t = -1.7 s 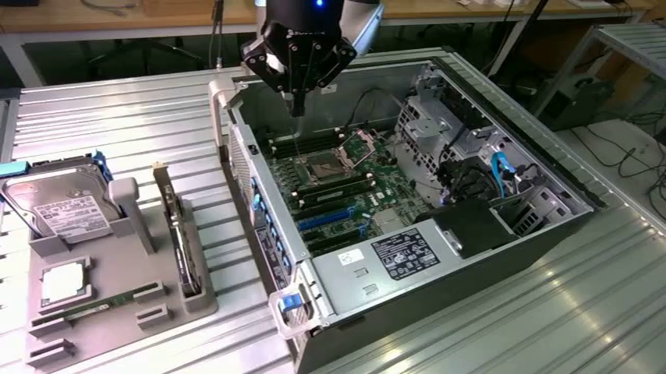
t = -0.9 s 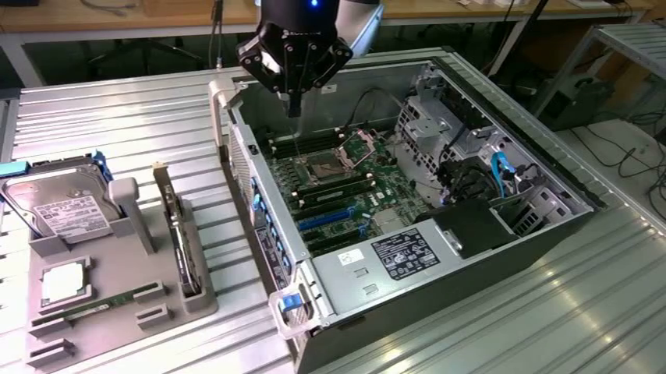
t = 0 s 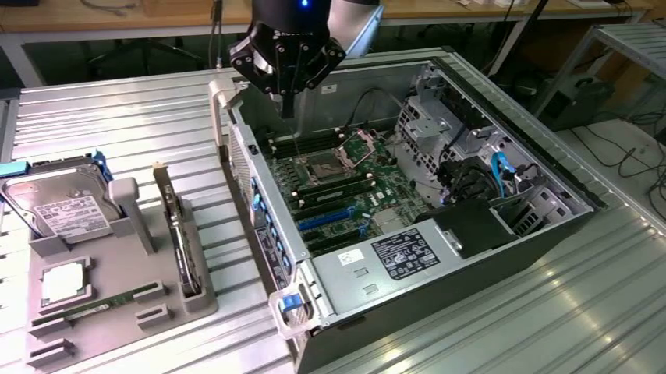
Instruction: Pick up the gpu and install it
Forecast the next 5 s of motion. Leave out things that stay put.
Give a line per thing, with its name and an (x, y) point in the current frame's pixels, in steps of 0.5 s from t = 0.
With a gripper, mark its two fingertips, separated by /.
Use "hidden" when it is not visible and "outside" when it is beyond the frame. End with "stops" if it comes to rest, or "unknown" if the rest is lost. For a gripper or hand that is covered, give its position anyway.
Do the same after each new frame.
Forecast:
gripper: (286, 113)/(285, 113) (280, 114)/(280, 114) (276, 115)/(275, 115) (272, 116)/(271, 116) (268, 116)/(267, 116) (263, 117)/(263, 117) (258, 118)/(257, 118) (254, 119)/(253, 119) (250, 119)/(249, 119) (243, 121)/(242, 121) (237, 121)/(237, 122)

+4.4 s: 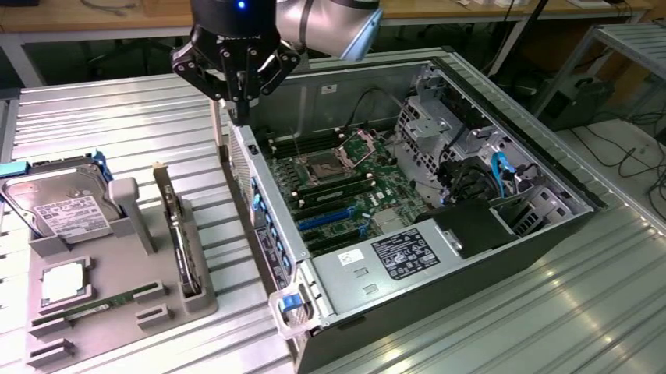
gripper: (244, 120)/(244, 120) (238, 121)/(238, 121) (234, 122)/(233, 122) (229, 123)/(228, 123) (224, 124)/(223, 124) (218, 125)/(217, 125) (212, 127)/(212, 127) (207, 129)/(206, 129) (199, 131)/(198, 132) (192, 135)/(191, 135) (185, 141)/(184, 141)

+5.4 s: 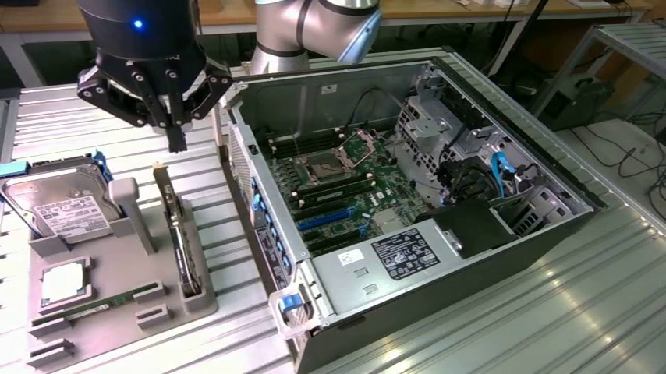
gripper: (179, 146)/(178, 146) (170, 153)/(169, 153) (161, 159)/(160, 159) (154, 165)/(154, 165) (154, 165)/(153, 165) (154, 165)/(153, 165) (154, 165)/(152, 165) (166, 163)/(139, 167) (173, 162)/(133, 170) (174, 169)/(135, 177) (175, 173)/(136, 181)

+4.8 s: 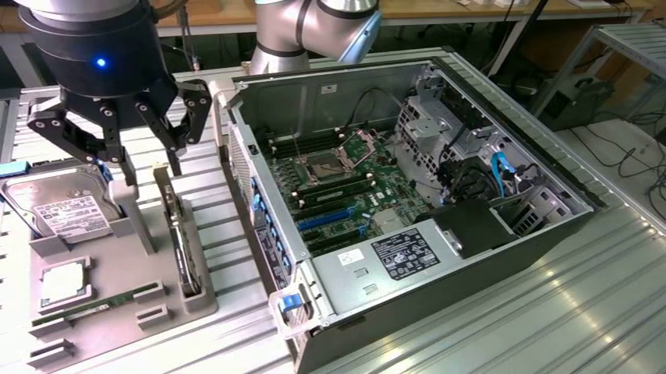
gripper: (175, 172)/(136, 180) (177, 175)/(136, 184) (183, 179)/(132, 190) (185, 184)/(134, 195) (186, 191)/(137, 202) (188, 197)/(139, 208) (189, 202)/(141, 213) (190, 208)/(143, 219) (190, 212)/(145, 224) (192, 216)/(147, 228) (193, 220)/(148, 232)

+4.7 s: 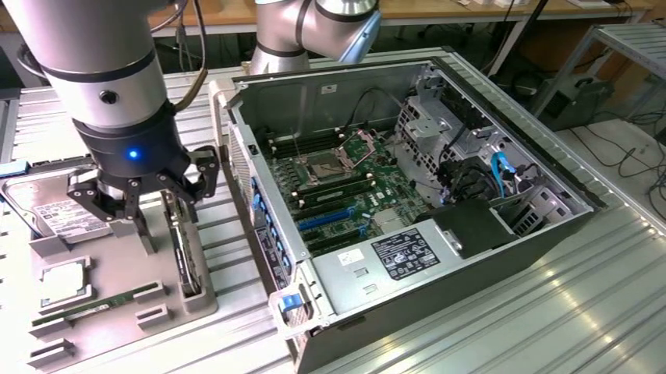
gripper: (192, 218)/(147, 230) (193, 222)/(149, 234) (194, 226)/(151, 237) (195, 228)/(152, 240) (195, 230)/(153, 242) (196, 232)/(154, 244) (197, 234)/(155, 246) (197, 237)/(156, 248) stops

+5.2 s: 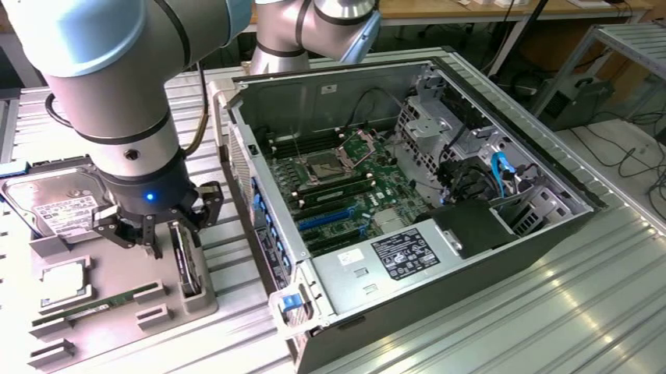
graphics card: (179, 234) (179, 234) (179, 234) (179, 234) (178, 234) (178, 235) (178, 235) (177, 233) (175, 229) (173, 225) (171, 221)
gripper: (198, 242)/(158, 253) (196, 246)/(163, 255) (198, 246)/(164, 256) (193, 248)/(171, 255) (189, 250)/(176, 254) (190, 250)/(176, 254) (190, 250)/(176, 254) (189, 249)/(176, 253) (188, 244)/(174, 248) (186, 239)/(172, 242) (184, 232)/(169, 236)

